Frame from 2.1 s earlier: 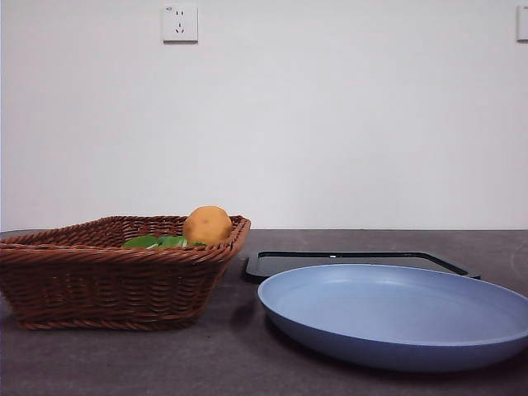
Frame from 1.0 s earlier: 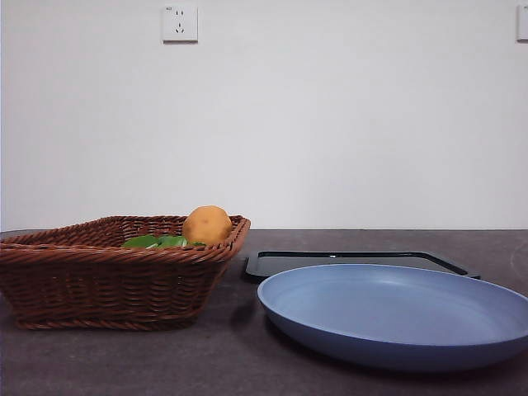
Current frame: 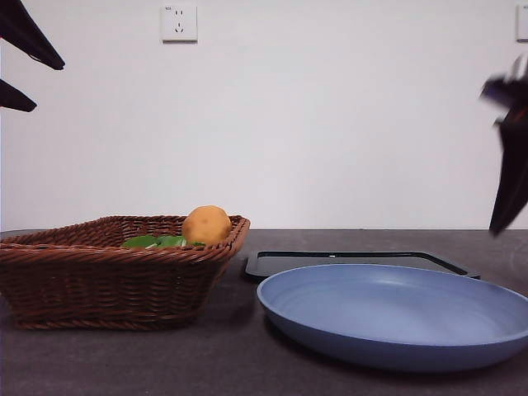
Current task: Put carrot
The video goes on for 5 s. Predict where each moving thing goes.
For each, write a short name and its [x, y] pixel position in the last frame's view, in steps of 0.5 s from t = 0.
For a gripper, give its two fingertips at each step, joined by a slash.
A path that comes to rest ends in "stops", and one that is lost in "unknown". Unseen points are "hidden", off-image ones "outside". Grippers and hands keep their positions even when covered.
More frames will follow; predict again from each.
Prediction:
blue plate: [398, 315] [395, 313] [397, 230] [398, 199] [398, 199] [374, 198] [341, 195] [351, 173] [349, 217] [340, 252] [340, 255]
carrot with green leaves: [139, 262] [139, 262] [139, 262] [136, 262] [133, 216] [210, 148] [308, 150] [328, 150] [335, 204] [332, 241] [332, 245]
left gripper: [63, 67]/[35, 107] [63, 68]/[34, 108] [104, 114]/[54, 156] [143, 208]/[89, 232] [150, 209]/[105, 220] [240, 133]/[198, 143] [357, 147]/[310, 148] [334, 84]/[289, 98] outside outside [197, 50]/[192, 52]
right gripper: [493, 235]/[526, 239] [485, 312]/[503, 322] [491, 223]/[507, 233] [496, 191]/[509, 201] [495, 191]/[509, 201] [471, 192]/[487, 201] [446, 188]/[463, 197] [450, 164]/[462, 175] [426, 207]/[430, 219] [400, 241]/[422, 255] [422, 165]/[435, 171]

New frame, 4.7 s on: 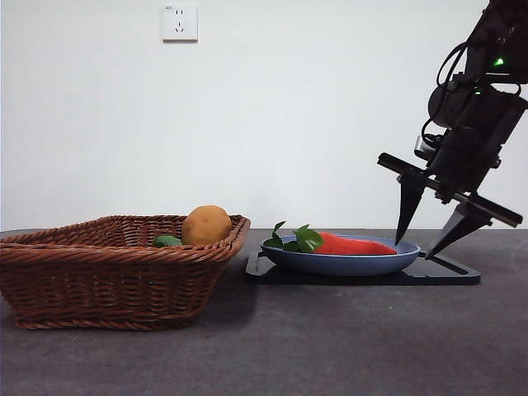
left gripper: outside [197, 50]/[192, 52] [65, 63]/[60, 67] [29, 64]/[24, 70] outside outside outside outside outside outside outside
right gripper: [396, 244]/[426, 259] [433, 130]/[439, 131] [421, 39]/[425, 44] [449, 59]/[453, 66] [461, 70]/[465, 78] [461, 70]/[465, 78] [461, 70]/[465, 78] [461, 70]/[465, 78] [461, 70]/[465, 78] [462, 71]/[466, 78] outside

